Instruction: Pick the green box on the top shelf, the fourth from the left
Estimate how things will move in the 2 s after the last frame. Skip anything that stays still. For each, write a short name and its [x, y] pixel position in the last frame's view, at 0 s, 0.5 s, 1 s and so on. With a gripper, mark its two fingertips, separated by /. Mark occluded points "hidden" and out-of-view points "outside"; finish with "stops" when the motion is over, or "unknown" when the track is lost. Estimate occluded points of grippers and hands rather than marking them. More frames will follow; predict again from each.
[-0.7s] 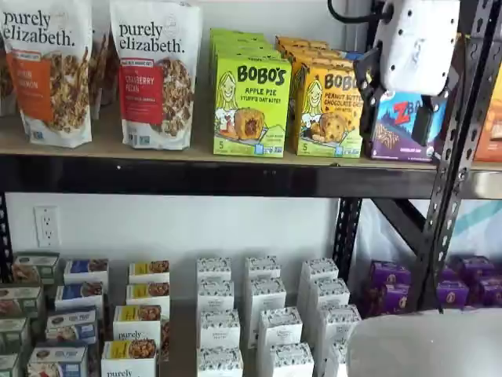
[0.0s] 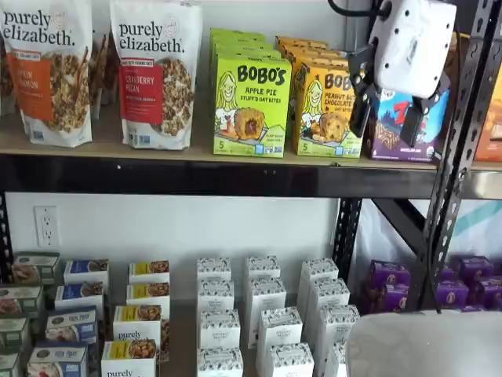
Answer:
white gripper with black fingers: [358, 137]/[409, 145] [345, 129]/[395, 136] [321, 112]/[370, 117] [301, 97]/[350, 101] [287, 83]/[334, 87]

